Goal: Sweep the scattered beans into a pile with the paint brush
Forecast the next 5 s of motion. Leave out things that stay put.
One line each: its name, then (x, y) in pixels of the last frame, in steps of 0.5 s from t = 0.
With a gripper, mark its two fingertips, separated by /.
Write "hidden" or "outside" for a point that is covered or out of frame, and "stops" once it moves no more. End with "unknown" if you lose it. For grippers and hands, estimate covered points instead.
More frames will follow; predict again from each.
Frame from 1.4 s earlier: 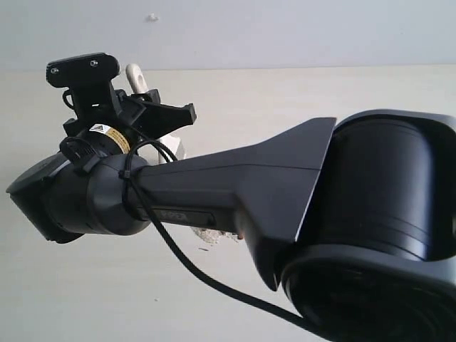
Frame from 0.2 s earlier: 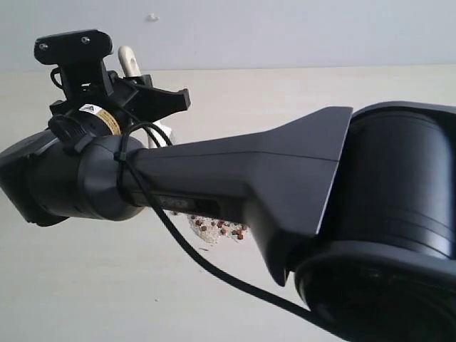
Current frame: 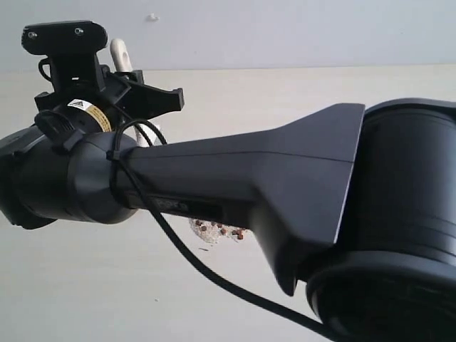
paint brush: (140, 113) (135, 128) (129, 143) (128, 157) (135, 160) (136, 159) (137, 159) (137, 158) (135, 156) (132, 148) (129, 139)
robot's right gripper: (133, 78)/(142, 78) (136, 87)/(144, 86) (102, 101)/(111, 99) (104, 120)/(112, 117) (109, 122)/(117, 118) (109, 120)/(117, 116) (109, 120)/(116, 116) (107, 120)/(114, 116) (105, 118)/(112, 113) (100, 106)/(108, 101) (97, 94)/(105, 90)

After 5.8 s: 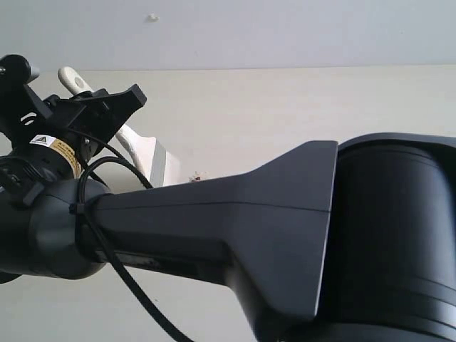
paint brush: (129, 140) (130, 141) (130, 143) (130, 143) (130, 143) (128, 136) (108, 115) (95, 97) (121, 89) (143, 81) (147, 76)
robot's right gripper: (101, 100)/(109, 96) (102, 102)/(110, 98) (103, 104)/(111, 100) (103, 104)/(111, 100) (103, 104)/(111, 100) (101, 96)/(109, 92) (81, 80)/(90, 77) (71, 49)/(82, 50) (103, 28)/(113, 27) (138, 38)/(147, 40) (131, 41)/(140, 41)

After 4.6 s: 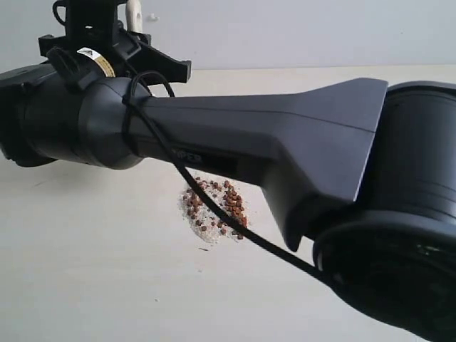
paint brush: (147, 80) (147, 76) (147, 71) (150, 71) (149, 74) (145, 80) (169, 82) hidden (328, 114) (343, 123) (368, 138)
robot's right gripper: (139, 38)/(149, 40) (130, 37)/(140, 36) (139, 23)/(148, 21) (139, 25)/(148, 23) (139, 25)/(148, 23) (112, 39)/(119, 33) (140, 39)/(148, 33) (211, 45)/(221, 42) (319, 32)/(330, 28) (335, 84)/(346, 78) (362, 111)/(372, 106)

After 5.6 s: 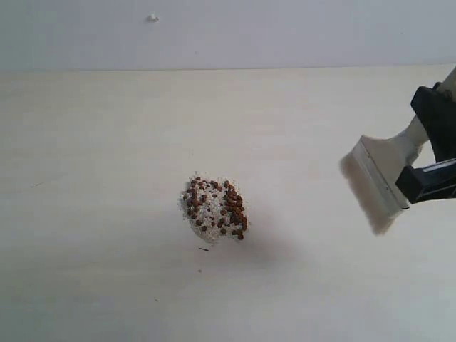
paint brush: (399, 157) (377, 162) (354, 167) (332, 172) (338, 178) (333, 203) (326, 217) (326, 217) (326, 217) (331, 214) (383, 247)
robot's right gripper: (418, 94)/(429, 91) (413, 131)/(424, 127) (351, 71)/(363, 65) (303, 128)/(311, 120) (345, 119)/(355, 109) (310, 173)/(317, 162) (310, 172)/(317, 162) (310, 172)/(317, 162) (310, 172)/(317, 162) (315, 167)/(323, 158) (415, 187)/(424, 179)

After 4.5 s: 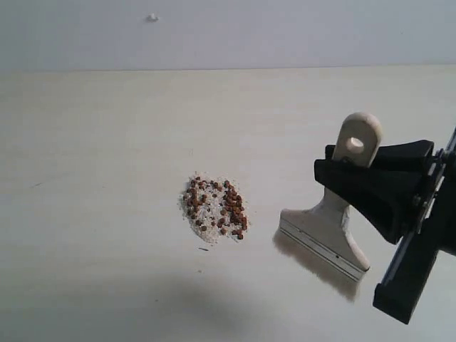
paint brush: (331, 214) (383, 247) (389, 255) (391, 254) (412, 209) (372, 141) (320, 120) (283, 135) (260, 145) (258, 135) (272, 104)
robot's right gripper: (315, 167)/(323, 158) (415, 187)/(424, 179) (423, 187)/(431, 181) (424, 186)/(431, 180) outside (411, 69)/(421, 69) (313, 66)/(322, 65) (286, 94)/(294, 93) (259, 99)/(266, 99) (258, 88)/(265, 88) (275, 58)/(282, 57)

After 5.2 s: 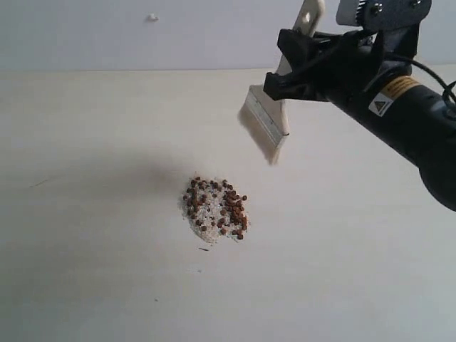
paint brush: (278, 89) (288, 91) (237, 140) (200, 194) (200, 189) (202, 177) (207, 148) (255, 123) (283, 145) hidden hidden
robot's right gripper: (280, 34)/(288, 33) (286, 38)/(295, 33) (228, 89)/(235, 81) (185, 157)/(189, 149) (181, 150)/(185, 144) (184, 135)/(188, 129) (177, 126)/(181, 120) (272, 62)/(280, 61) (302, 97)/(312, 98) (276, 141)/(287, 143) (265, 117)/(276, 118)

